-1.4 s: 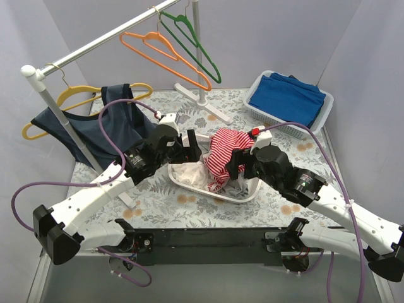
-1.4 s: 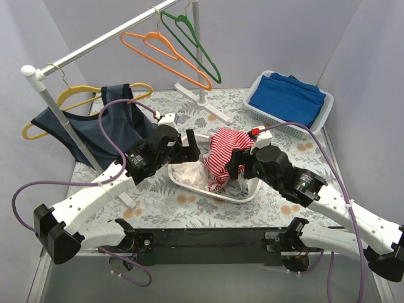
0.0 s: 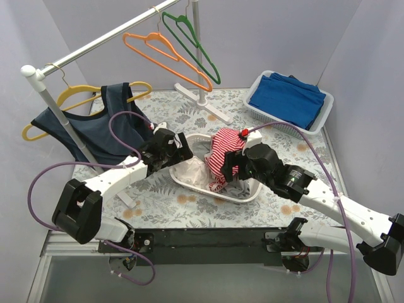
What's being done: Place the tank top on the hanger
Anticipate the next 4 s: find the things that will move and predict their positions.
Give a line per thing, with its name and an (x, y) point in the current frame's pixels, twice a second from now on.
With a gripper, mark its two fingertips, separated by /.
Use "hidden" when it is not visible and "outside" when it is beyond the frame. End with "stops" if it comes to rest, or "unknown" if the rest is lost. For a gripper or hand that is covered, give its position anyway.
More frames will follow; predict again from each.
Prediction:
red and white striped tank top: (227, 156) (248, 155) (273, 156) (293, 158) (298, 158) (300, 157) (298, 135) (264, 123) (232, 133)
white oval laundry basket: (216, 168) (240, 167) (265, 164) (287, 165) (294, 166) stops
crumpled white garment: (192, 172) (218, 176) (244, 172) (264, 172) (270, 172) stops
crumpled grey garment: (229, 176) (254, 173) (280, 169) (297, 168) (301, 167) stops
robot's left gripper: (173, 161)/(193, 154) (196, 170)/(217, 166) (222, 167)/(244, 165) (243, 169)/(264, 171) (246, 170)/(266, 174) (227, 150)/(250, 153) (201, 139)/(226, 140) (182, 121)/(209, 117) (175, 130)/(202, 126)
robot's right gripper: (220, 169)/(242, 162) (243, 149)/(269, 148) (265, 133)/(290, 137) (268, 134)/(293, 138) (276, 135)/(302, 141) (285, 149)/(309, 158) (305, 115)/(307, 116) (279, 74)/(280, 74) (200, 142)/(207, 141)

